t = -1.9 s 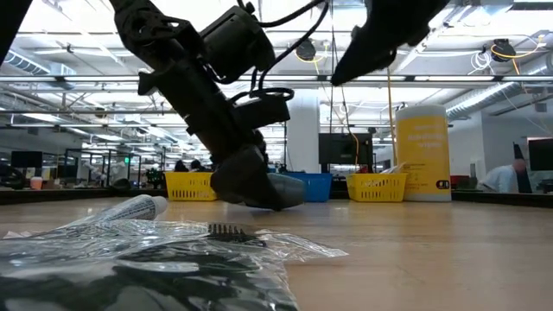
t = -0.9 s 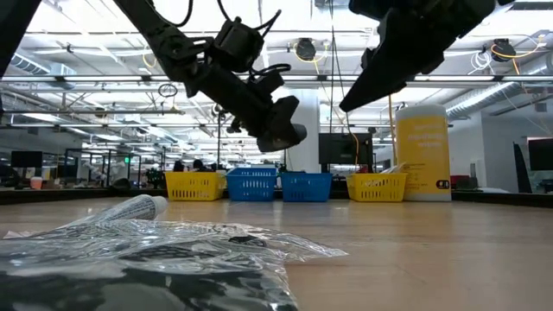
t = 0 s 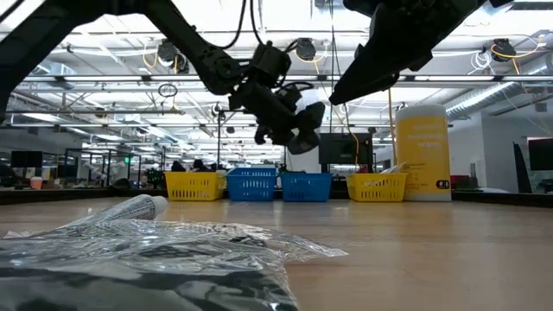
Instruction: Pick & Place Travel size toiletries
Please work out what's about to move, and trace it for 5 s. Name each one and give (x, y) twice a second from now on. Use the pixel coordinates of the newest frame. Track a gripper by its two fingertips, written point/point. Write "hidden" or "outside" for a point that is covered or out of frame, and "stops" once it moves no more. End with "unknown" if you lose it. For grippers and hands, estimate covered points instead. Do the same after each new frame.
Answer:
gray toiletry bottle: (302, 143) (303, 155) (305, 159) (305, 161) (304, 166) (304, 173) stops
robot's left gripper: (305, 144)/(317, 142) (301, 151)/(315, 146) (302, 151)/(316, 146) (302, 152)/(316, 147) (299, 155)/(319, 147) (298, 149)/(319, 142) (280, 160)/(298, 159) (260, 156)/(272, 160) (190, 145)/(209, 147) (146, 157)/(177, 156) (149, 201)/(185, 198)

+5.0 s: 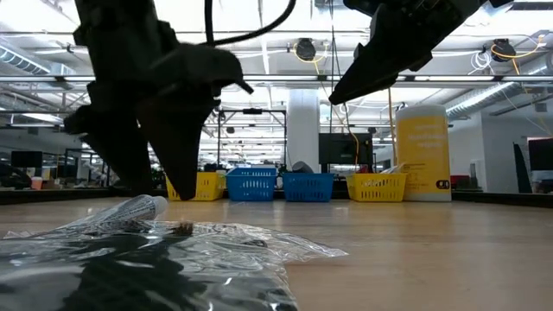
white toothpaste tube: (116, 216) (116, 216) (116, 216) (120, 211) (131, 197) (169, 141) (210, 111) (238, 116) (251, 145) (252, 171) (250, 185)
robot's left gripper: (149, 201)/(185, 198) (147, 209)/(183, 208) (142, 230)/(178, 233) (161, 225)/(171, 225) (172, 212)/(178, 212) (202, 141)/(207, 140) (230, 97)/(234, 96) (251, 102)/(255, 102) (263, 128)/(267, 128) (263, 151)/(270, 151) (265, 152)/(272, 152)

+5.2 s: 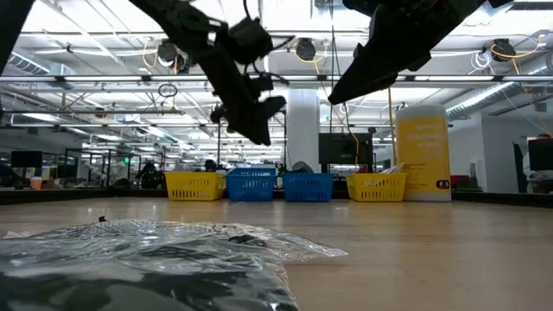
black comb in clear wrapper: (194, 242) (194, 242) (194, 242) (213, 242) (235, 243) (260, 235) (267, 232) (266, 231) (276, 221) (301, 188) (326, 151)
black comb in clear wrapper: (125, 281) (125, 281) (125, 281) (130, 277) (136, 273) (143, 281) (147, 288) stops
robot's left gripper: (262, 144)/(269, 144) (247, 103)/(249, 99) (201, 88)/(195, 76) (121, 164)/(95, 154) (110, 255)/(83, 260) (167, 252)/(158, 258) (190, 245)/(184, 251) (197, 242)/(191, 249) (201, 220)/(196, 224) (213, 151)/(213, 152) (219, 145)/(221, 146)
robot's right gripper: (335, 93)/(331, 102) (342, 89)/(335, 101) (321, 102)/(311, 116) (328, 143)/(313, 153) (328, 145)/(313, 154) (343, 163)/(326, 169) (333, 223)/(319, 221) (309, 236)/(303, 235) (317, 219)/(317, 219) (332, 158)/(332, 158) (343, 121)/(343, 121)

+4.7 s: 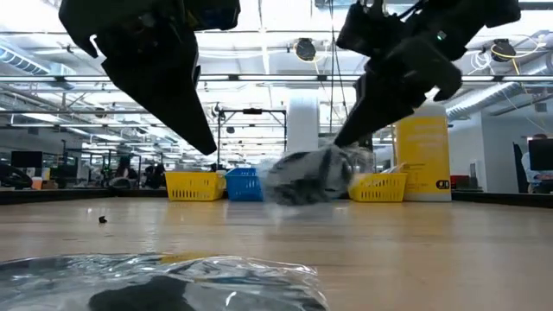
black comb in clear wrapper: (311, 176) (334, 138) (349, 139) (363, 144) (372, 151) (375, 155) (378, 161) (380, 167) (380, 171) (379, 176) (379, 178)
robot's left gripper: (215, 150)/(215, 151) (220, 144)/(222, 145) (221, 142)/(224, 144) (220, 141)/(223, 144) (220, 142)/(224, 145) (221, 142)/(224, 145) (221, 142)/(225, 144) (221, 142)/(225, 144) (216, 149)/(218, 150) (107, 129)/(73, 104) outside
robot's right gripper: (336, 146)/(336, 146) (349, 115)/(349, 115) (369, 114)/(369, 114) (381, 118)/(381, 118) (384, 133)/(384, 133) (390, 137)/(390, 137) (389, 145)/(389, 145) (388, 147)/(392, 145) (369, 140)/(378, 138) (352, 122)/(358, 123) (352, 120)/(357, 121)

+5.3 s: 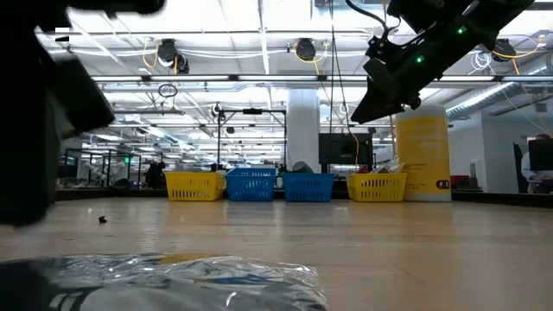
black comb in clear wrapper: (147, 291) (268, 263) (315, 242) (361, 221) (368, 218) (374, 215) (371, 203) (372, 206) (369, 200) (367, 198) (367, 195)
robot's left gripper: (45, 222)/outside outside (224, 284)/(224, 290) (278, 257)/(284, 259) (288, 252)/(295, 252) (304, 244)/(313, 241) stops
robot's right gripper: (352, 120)/(357, 121) (349, 120)/(353, 123) (389, 127)/(382, 135) (418, 142)/(401, 146) (430, 187)/(409, 180) (419, 220)/(400, 207) (396, 199)/(380, 186) (396, 197)/(381, 183) (404, 172)/(386, 157) (414, 165)/(394, 149) (408, 154)/(394, 142)

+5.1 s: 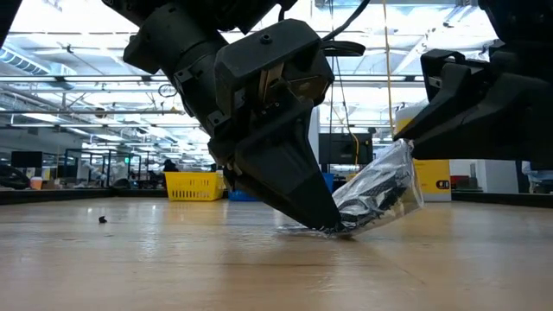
black comb in clear wrapper: (367, 194) (371, 183) (369, 158) (366, 132) (366, 124) (370, 149) (368, 164) (369, 166) (368, 170) stops
robot's left gripper: (303, 245)/(311, 242) (319, 232)/(327, 228) (296, 148)/(303, 142) (297, 139)/(304, 133) (301, 136)/(307, 130) (303, 133)/(310, 127) (303, 133)/(310, 127) (303, 133)/(309, 127) (303, 134)/(309, 128) (303, 122)/(309, 117) (265, 56)/(269, 52)
robot's right gripper: (408, 153)/(398, 145) (403, 138)/(403, 138) (388, 113)/(388, 113) (373, 81)/(373, 81) (375, 99)/(375, 99) (375, 127)/(375, 127) (373, 149)/(373, 149) (375, 156)/(375, 154) (376, 151)/(379, 142) (372, 130)/(377, 125) (373, 81)/(372, 89)

